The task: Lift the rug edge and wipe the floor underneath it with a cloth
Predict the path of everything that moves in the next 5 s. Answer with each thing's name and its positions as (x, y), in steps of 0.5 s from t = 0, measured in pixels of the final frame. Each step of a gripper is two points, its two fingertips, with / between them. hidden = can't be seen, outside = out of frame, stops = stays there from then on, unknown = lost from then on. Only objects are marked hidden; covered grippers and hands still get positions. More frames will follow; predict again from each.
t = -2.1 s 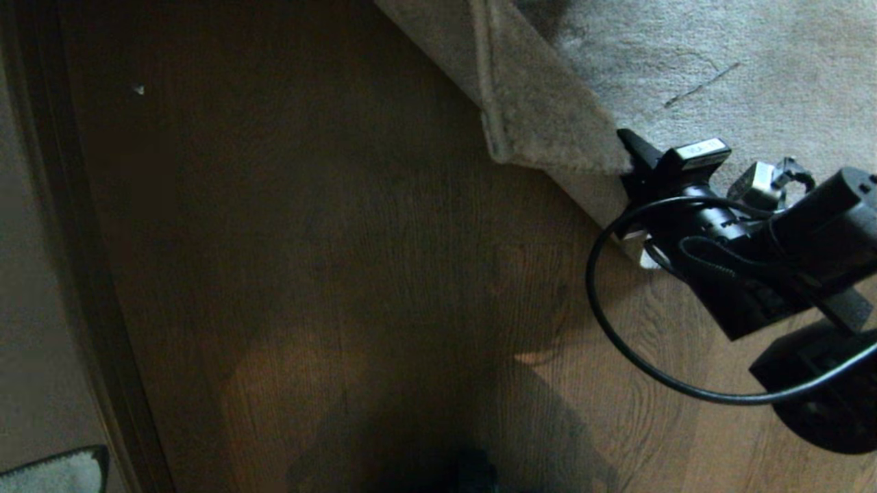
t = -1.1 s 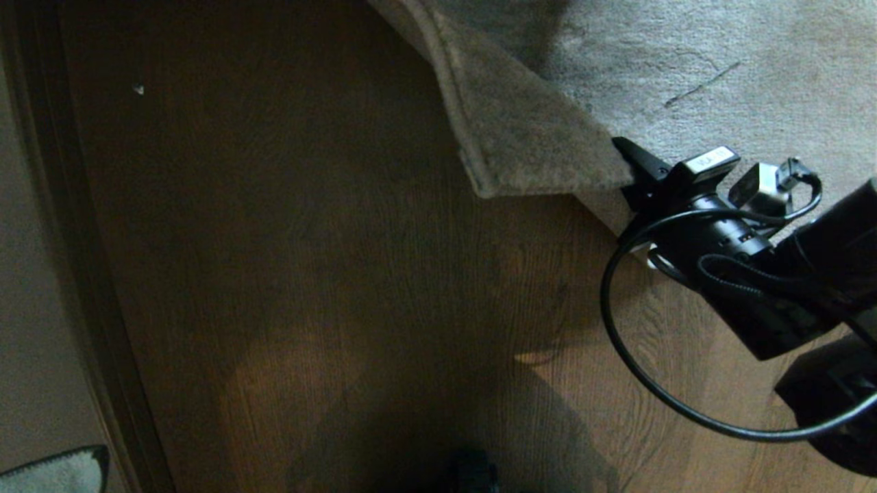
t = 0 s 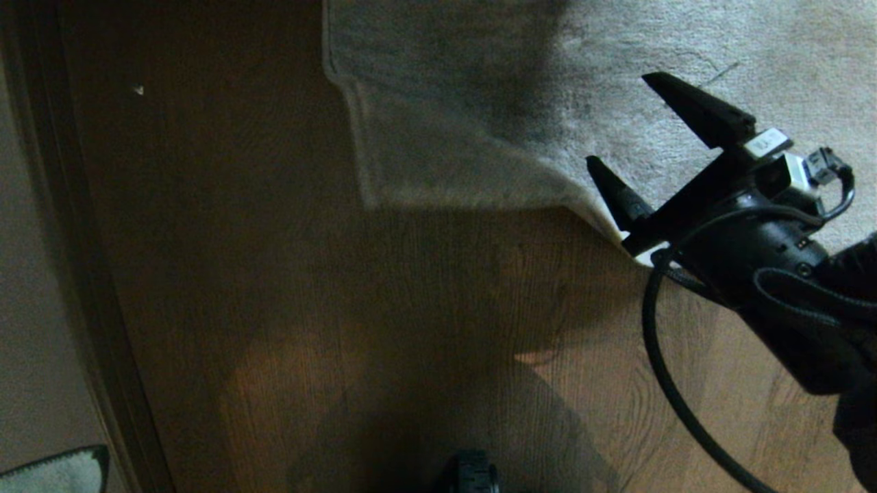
grey rug: (614, 115) (603, 131) stops
robot's right gripper: (650, 78)/(595, 158) (588, 165)/(536, 253) (505, 261)/(504, 271) (493, 261)/(494, 262) (497, 269)/(497, 270) (498, 262)/(498, 263) (503, 261)/(504, 262) (508, 251)/(508, 252) (563, 273)/(563, 274) (689, 317)/(690, 318) (827, 411)/(828, 411)

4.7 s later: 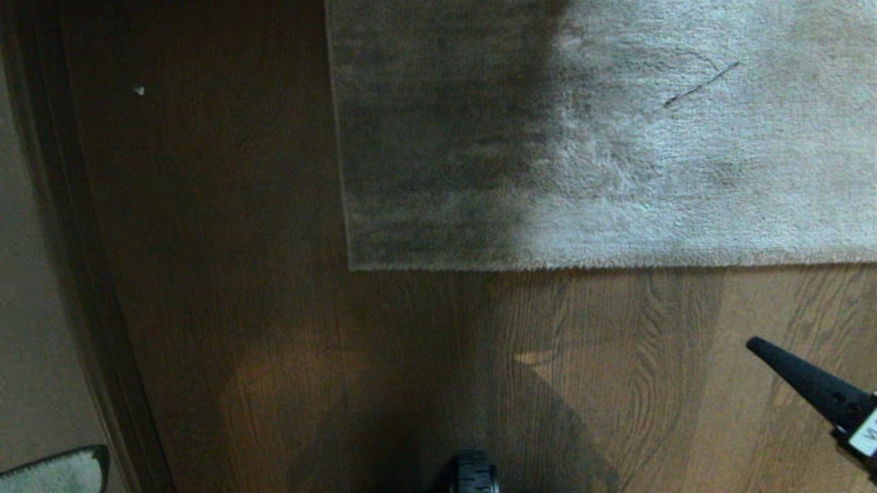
light grey cloth: (62, 475) (62, 475) (62, 475) (62, 475) (62, 475) (62, 475) (62, 475) (62, 475) (62, 475) (64, 474) (85, 460)
robot's left gripper: outside outside outside outside outside outside outside outside outside outside (80, 487)/(92, 489)
robot's right gripper: (757, 342)/(757, 342) (863, 486)/(864, 486) outside outside outside outside stops

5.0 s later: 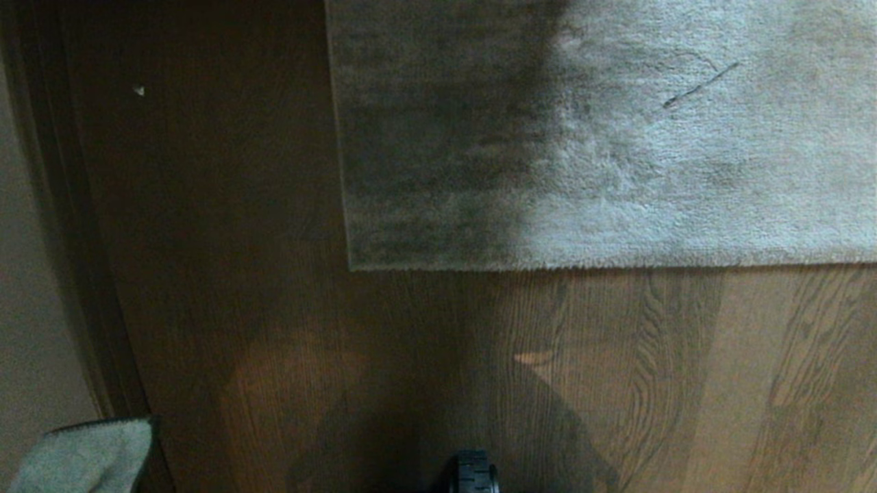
light grey cloth: (85, 460) (139, 423) (190, 352) (227, 304) (242, 288) (243, 272) (238, 262) (234, 262) (227, 263) (221, 263) (215, 263)
robot's left gripper: (80, 487)/(92, 489) (142, 409)/(153, 409) (193, 336)/(203, 335) (224, 289)/(232, 289) (236, 289)/(244, 289) (232, 266)/(240, 266) (215, 265)/(248, 263) (197, 268)/(250, 264) (164, 292)/(232, 288) (144, 303)/(195, 301) (157, 289)/(160, 288)

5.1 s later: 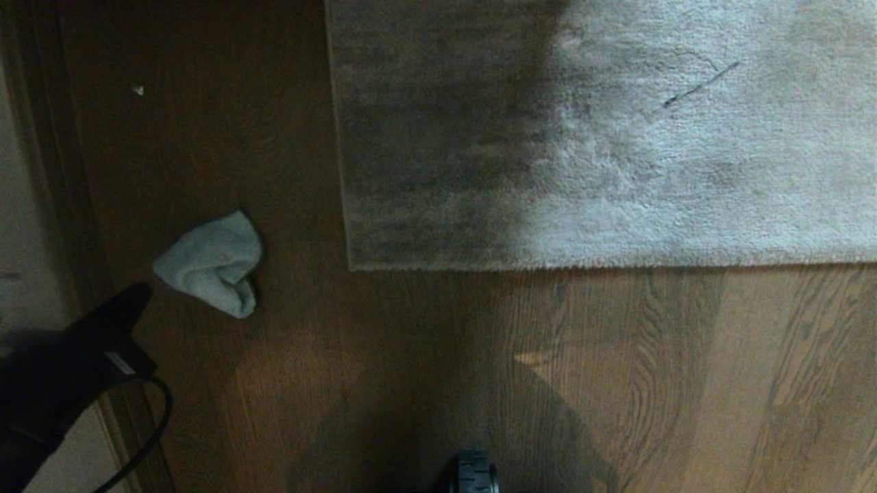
grey rug: (603, 131) (603, 131) (603, 131) (603, 131) (603, 131) (606, 134) (617, 143) (632, 158) (644, 172) (652, 184) (657, 196)
light grey cloth: (214, 263) (214, 263) (214, 263) (214, 263) (214, 263) (220, 267) (240, 279) (258, 292) (271, 307) (282, 323) (291, 339)
robot's left gripper: (154, 287)/(157, 287) (99, 331)/(101, 331) (70, 485)/(73, 485) outside stops

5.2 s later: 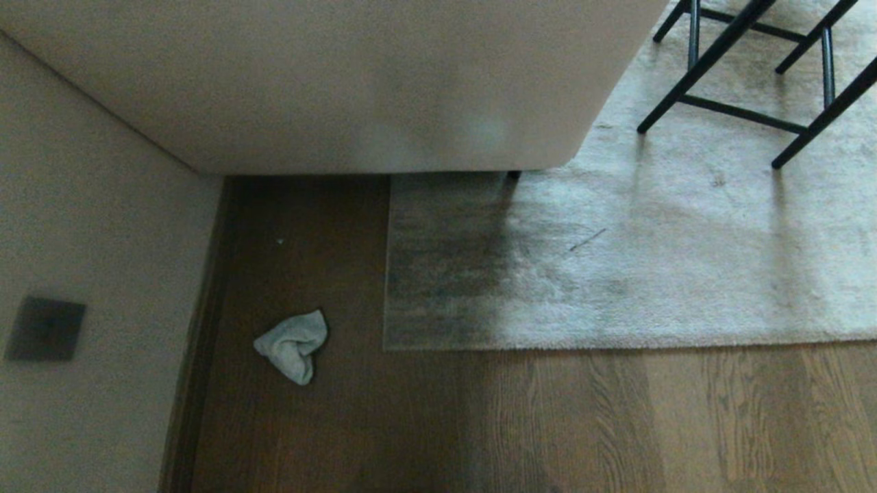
grey rug: (658, 201) (658, 214) (656, 231) (652, 253) (646, 278) (641, 302) (638, 312) (636, 316) (636, 318) (635, 319) (633, 325)
light grey cloth: (295, 345) (301, 362) (305, 379) (308, 398) (310, 418) (312, 438) (312, 447) (312, 451) (312, 452) (313, 453) (317, 458)

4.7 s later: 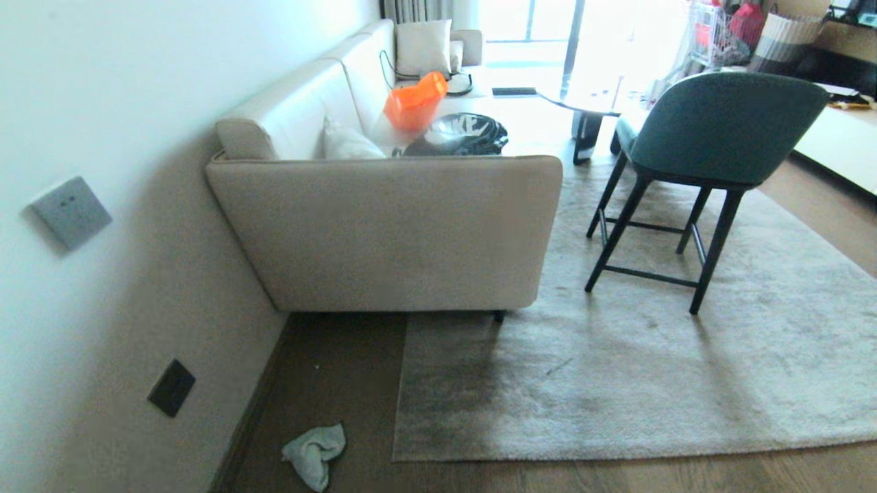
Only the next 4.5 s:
grey rug: (634, 320) (632, 329) (629, 338) (625, 346) (622, 351) stops
light grey cloth: (314, 453) (321, 462) (327, 470) (334, 476) (339, 480) stops

